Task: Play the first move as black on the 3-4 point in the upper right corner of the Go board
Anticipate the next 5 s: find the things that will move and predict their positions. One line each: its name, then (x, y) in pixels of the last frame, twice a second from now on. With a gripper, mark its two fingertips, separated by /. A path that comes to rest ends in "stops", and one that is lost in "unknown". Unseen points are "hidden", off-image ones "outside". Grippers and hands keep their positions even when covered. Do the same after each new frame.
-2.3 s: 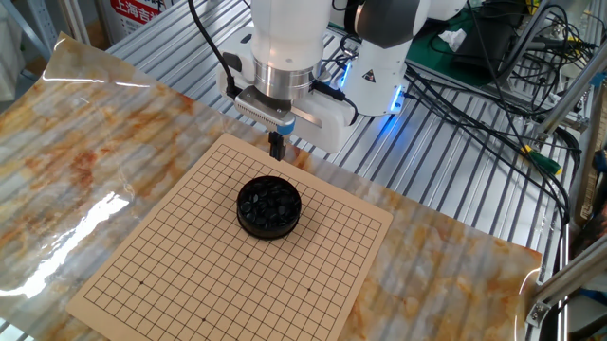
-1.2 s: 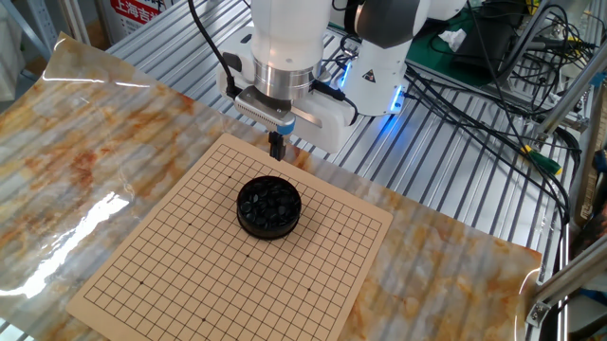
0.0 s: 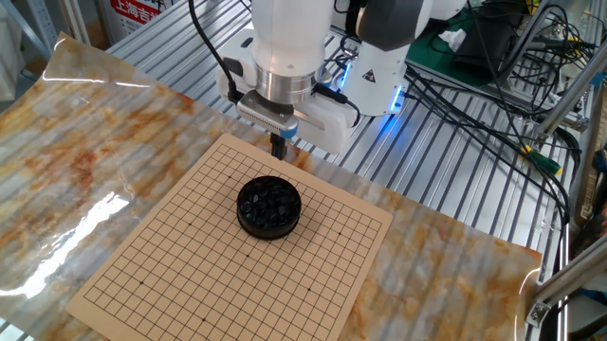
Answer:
gripper: (278, 156)/(278, 156) (278, 156)/(278, 156) (278, 157)/(278, 157) (276, 161)/(276, 161) (273, 164)/(273, 164) (271, 165)/(271, 165) (271, 166)/(271, 166) (264, 173)/(264, 173) (259, 173)/(259, 173) (273, 169)/(273, 169) (280, 169)/(280, 169)

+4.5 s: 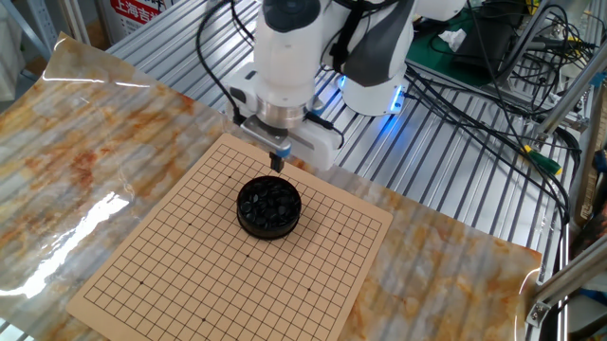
gripper: (273, 169)/(273, 169) (280, 169)/(280, 169) (280, 170)/(280, 170) (281, 169)/(281, 169) (282, 180)/(282, 180) (280, 189)/(280, 189) (269, 201)/(269, 201) stops

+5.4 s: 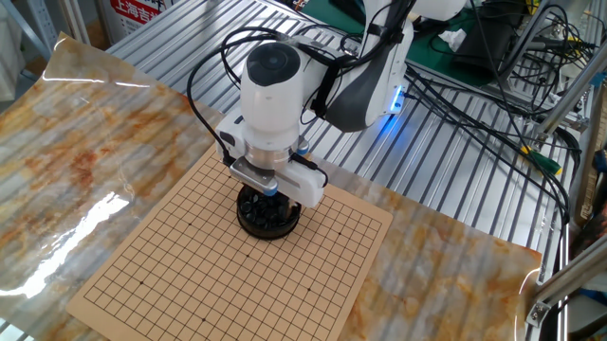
gripper: (266, 203)/(266, 203) (250, 194)/(285, 214) (251, 193)/(285, 214) (254, 191)/(288, 212) (254, 192)/(288, 212) (251, 193)/(285, 212) stops

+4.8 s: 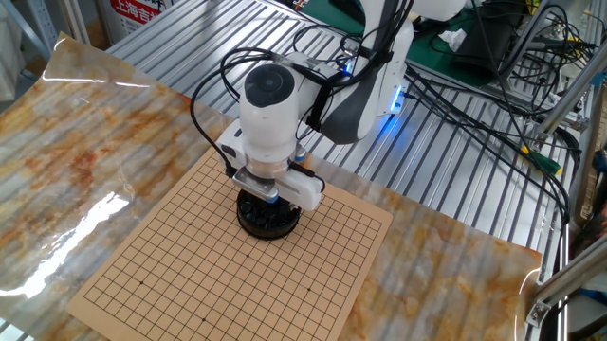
gripper: (251, 197)/(285, 216) (251, 197)/(285, 216) (251, 197)/(285, 216) (251, 197)/(285, 216) (268, 206)/(268, 206) (271, 198)/(271, 198) stops

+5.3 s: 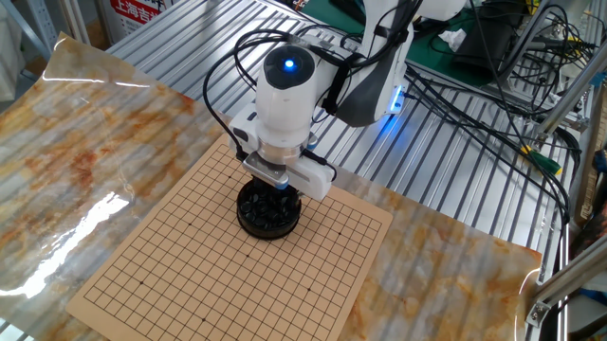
gripper: (275, 195)/(275, 195) (261, 189)/(295, 207) (262, 190)/(296, 208) (262, 184)/(296, 203) (258, 182)/(293, 200) (256, 189)/(291, 207) (256, 189)/(291, 207) (256, 189)/(291, 207) (256, 189)/(291, 207) (256, 189)/(291, 207) (274, 201)/(274, 201)

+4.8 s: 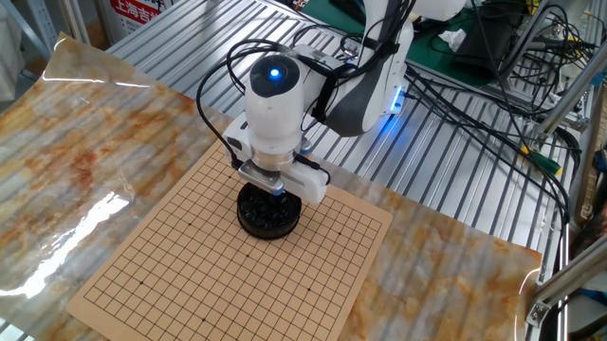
gripper: (256, 189)/(291, 207) (275, 204)/(275, 204) (275, 204)/(275, 204) (275, 204)/(275, 204) (275, 204)/(275, 204) (275, 204)/(275, 204) (260, 196)/(293, 214) stops

